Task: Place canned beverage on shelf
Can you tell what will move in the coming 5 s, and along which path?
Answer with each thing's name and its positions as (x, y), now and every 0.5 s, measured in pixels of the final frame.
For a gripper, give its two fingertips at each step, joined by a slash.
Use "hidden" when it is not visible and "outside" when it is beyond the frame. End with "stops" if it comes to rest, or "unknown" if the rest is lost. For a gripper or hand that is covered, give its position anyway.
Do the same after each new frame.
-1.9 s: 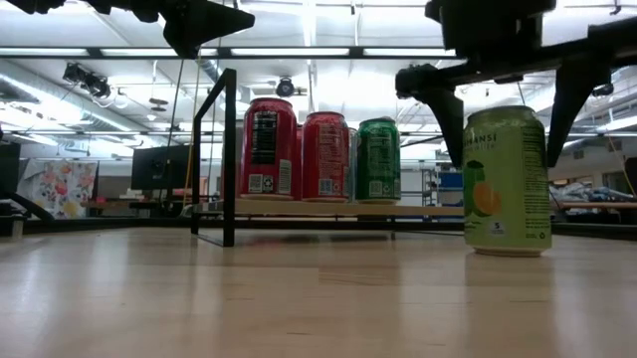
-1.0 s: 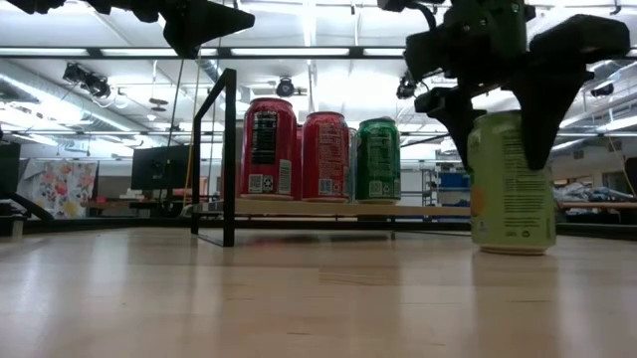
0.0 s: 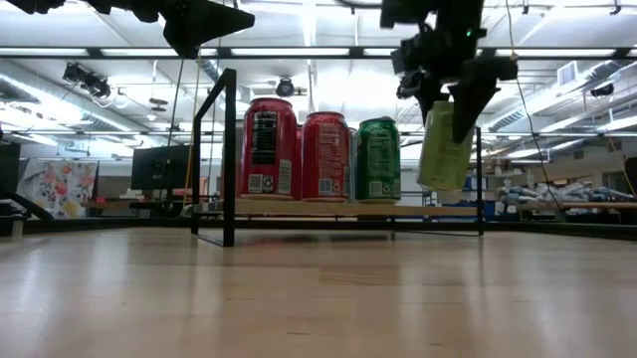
light green beverage can: (446, 146) (433, 152) (424, 157) (427, 162) (431, 167) (435, 167) (431, 167) stops
robot's left gripper: (254, 20)/outside (254, 20)/outside (254, 20)/outside (254, 20)/outside (254, 20)/outside (254, 20)/outside (254, 20)/outside (254, 20)/outside outside outside outside
robot's right gripper: (458, 139)/(432, 135) (437, 148)/(418, 148) (430, 148)/(413, 149) (437, 160)/(420, 159) (444, 164)/(421, 159) (454, 161)/(425, 151) (450, 159)/(418, 147) (436, 137)/(407, 124) (466, 97)/(446, 86) (490, 43)/(473, 56) outside/(480, 23)

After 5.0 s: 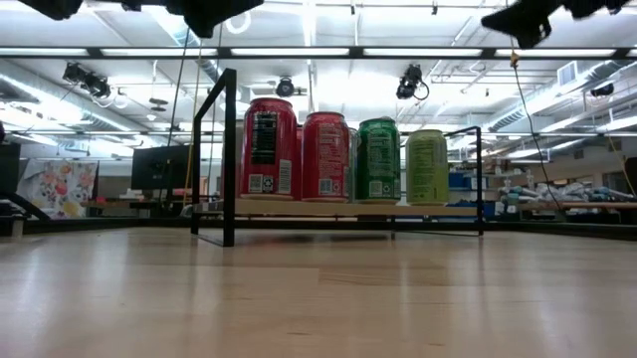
robot's left gripper: outside (222, 10)/outside (194, 26)/(175, 4) (184, 59)/(167, 41) (177, 50)/(159, 31) (178, 72)/(164, 57) stops
robot's right gripper: outside/(480, 23) (529, 6)/(490, 51) (546, 21)/(506, 63) (558, 19)/(514, 62) (528, 68)/(502, 98) (517, 74)/(500, 104) stops

